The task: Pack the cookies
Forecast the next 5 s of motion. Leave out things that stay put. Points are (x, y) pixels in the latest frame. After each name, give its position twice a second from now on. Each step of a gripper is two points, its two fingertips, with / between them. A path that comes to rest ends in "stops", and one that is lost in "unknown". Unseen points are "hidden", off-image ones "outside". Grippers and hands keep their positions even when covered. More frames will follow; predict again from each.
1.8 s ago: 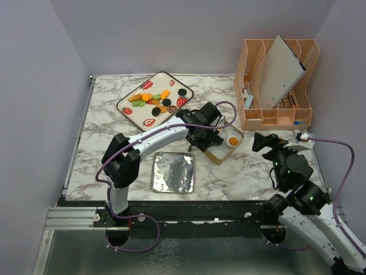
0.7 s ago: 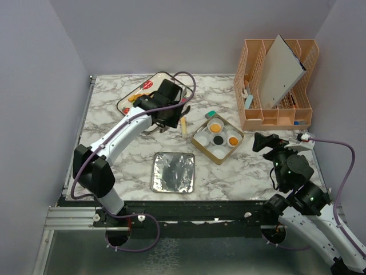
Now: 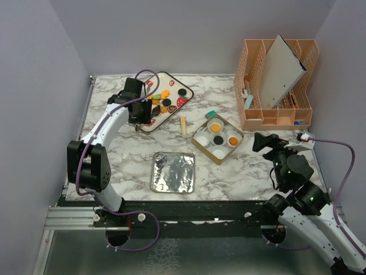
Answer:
metal tongs with black tips: (149, 117) (149, 118) (150, 118) (153, 117) (155, 116) (184, 131) (195, 143) (203, 152) (205, 153) (206, 153) (203, 145)
round black cookie: (156, 112) (156, 112) (157, 110) (162, 107) (166, 104) (198, 123) (212, 138) (221, 149) (220, 151) (219, 154) (219, 154)
robot's left gripper: (141, 122)/(150, 123) (142, 123)/(151, 123) (143, 123)/(151, 123) (143, 122)/(149, 122) (152, 121)/(158, 122) (177, 135)/(183, 137) (192, 151)/(197, 155) (197, 154)/(201, 158) (197, 154)/(202, 160) (198, 153)/(203, 161) (195, 145)/(200, 151)

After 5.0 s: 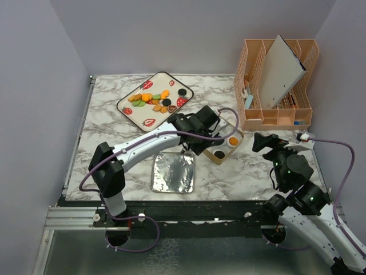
metal tongs with black tips: (203, 145) (167, 123) (155, 117) (151, 113) (153, 113) (153, 113) (156, 113) (164, 117) (184, 131) (190, 140) (191, 143)
orange swirl cookie: (157, 107) hidden hidden (157, 107) (157, 107) (157, 107) (162, 105) (173, 106) (196, 122) (202, 132) (202, 139)
robot's left gripper: (195, 145)/(200, 151) (163, 123)/(169, 125) (144, 121)/(152, 121) (144, 118)/(152, 117) (146, 119)/(154, 118) (148, 119)/(154, 118) (146, 119)/(152, 118) (159, 121)/(165, 121) (180, 136)/(185, 139) (183, 143)/(188, 146) (183, 145)/(189, 149)

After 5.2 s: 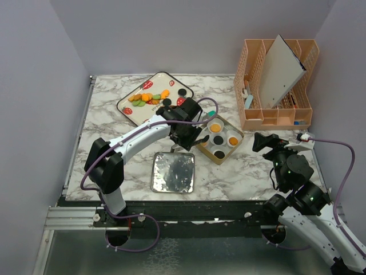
metal tongs with black tips: (191, 143) (188, 138) (153, 134) (124, 134) (113, 136) stops
robot's left gripper: (182, 145)/(189, 150) (180, 141)/(186, 145) (149, 129)/(156, 130) (126, 140)/(133, 138) (112, 142)/(118, 138) (111, 144)/(120, 139) (107, 142)/(122, 133) (111, 133)/(127, 123) (130, 137)/(147, 131) (135, 143)/(153, 141) (135, 142)/(155, 141)
robot's right gripper: (257, 133)/(276, 139) (257, 133)/(276, 139) (259, 133)/(278, 139) (261, 133)/(279, 140) (263, 134)/(281, 140) (264, 134)/(281, 140) (248, 135)/(268, 139) (226, 132)/(246, 130) (198, 150)/(214, 140) (190, 166)/(205, 159) (190, 171)/(200, 169)

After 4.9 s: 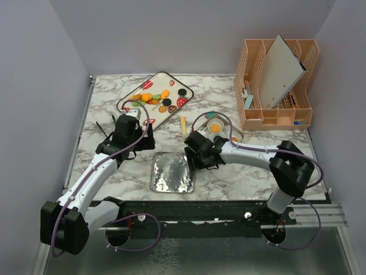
bear-print tin lid with silver underside: (173, 172) (172, 172) (175, 174) (180, 163) (185, 156) (183, 157) (181, 158) (177, 140) (174, 123) (180, 125) (185, 129)
robot's left gripper: (135, 142)/(154, 141) (137, 141)/(156, 141) (140, 142)/(159, 142) (149, 137)/(166, 143) (159, 133)/(172, 146) (174, 143)/(179, 153) (178, 148)/(179, 150) (168, 134)/(169, 136) (162, 125)/(164, 127) (173, 126)/(174, 128) (185, 129)/(185, 131)
robot's right gripper: (190, 169)/(202, 166) (191, 172)/(195, 171) (195, 166)/(195, 166) (196, 151)/(196, 151) (201, 143)/(201, 143) (199, 141)/(199, 141) (198, 142)/(200, 140) (195, 143)/(212, 129) (194, 131)/(212, 125) (207, 111)/(221, 117) (197, 120)/(205, 129)

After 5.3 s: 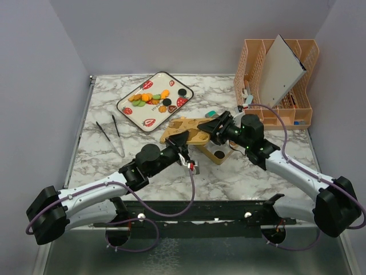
bear-print tin lid with silver underside: (188, 131) (195, 129) (210, 120) (219, 120) (220, 126) (220, 133) (220, 135) (220, 136) (219, 138) (211, 140) (208, 141)
square gold tin with paper cups: (217, 139) (217, 139) (217, 139) (217, 139) (219, 140) (220, 141) (220, 141) (220, 141) (219, 141) (211, 143) (208, 144)
robot's left gripper: (189, 133)/(189, 134) (190, 136)/(191, 143) (188, 132)/(193, 148) (168, 103)/(184, 113) (171, 108)/(186, 115) (183, 111)/(196, 116) (194, 119)/(205, 122) (199, 124)/(209, 126) (205, 128)/(215, 130) (192, 133)/(203, 134) (189, 134)/(201, 135)
robot's right gripper: (199, 126)/(202, 133) (203, 127)/(203, 127) (219, 119)/(219, 120) (228, 119)/(228, 120) (226, 126)/(226, 127) (228, 135)/(229, 138) (230, 139)/(233, 146) (233, 139)/(242, 151) (225, 143)/(237, 151) (215, 148)/(225, 153) (214, 151)/(223, 155)

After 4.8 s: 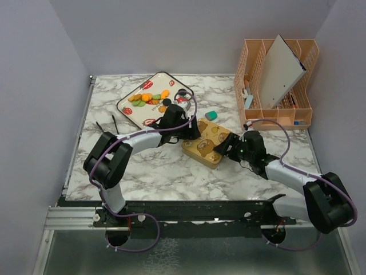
bear-print tin lid with silver underside: (208, 141) (209, 142) (209, 142) (208, 141) (208, 142) (208, 142) (208, 142) (208, 143) (208, 148) stops
square gold tin with paper cups: (208, 144) (209, 144) (209, 144) (208, 143) (208, 144) (208, 144) (208, 144) (208, 145) (208, 150) stops
robot's left gripper: (189, 134)/(201, 135) (189, 134)/(201, 135) (190, 135)/(201, 136) (188, 132)/(201, 133) (191, 115)/(204, 116) (190, 122)/(202, 124) (191, 123)/(201, 125) (194, 124)/(201, 125) (190, 137)/(197, 136) (170, 127)/(184, 125) (104, 125)/(126, 123)
robot's right gripper: (214, 149)/(224, 153) (213, 151)/(224, 155) (215, 158)/(221, 161) (216, 154)/(225, 156) (222, 141)/(233, 144) (224, 144)/(229, 146) (232, 134)/(238, 137) (231, 134)/(236, 136) (231, 136)/(236, 139) (242, 125)/(255, 130) (269, 126)/(288, 133)

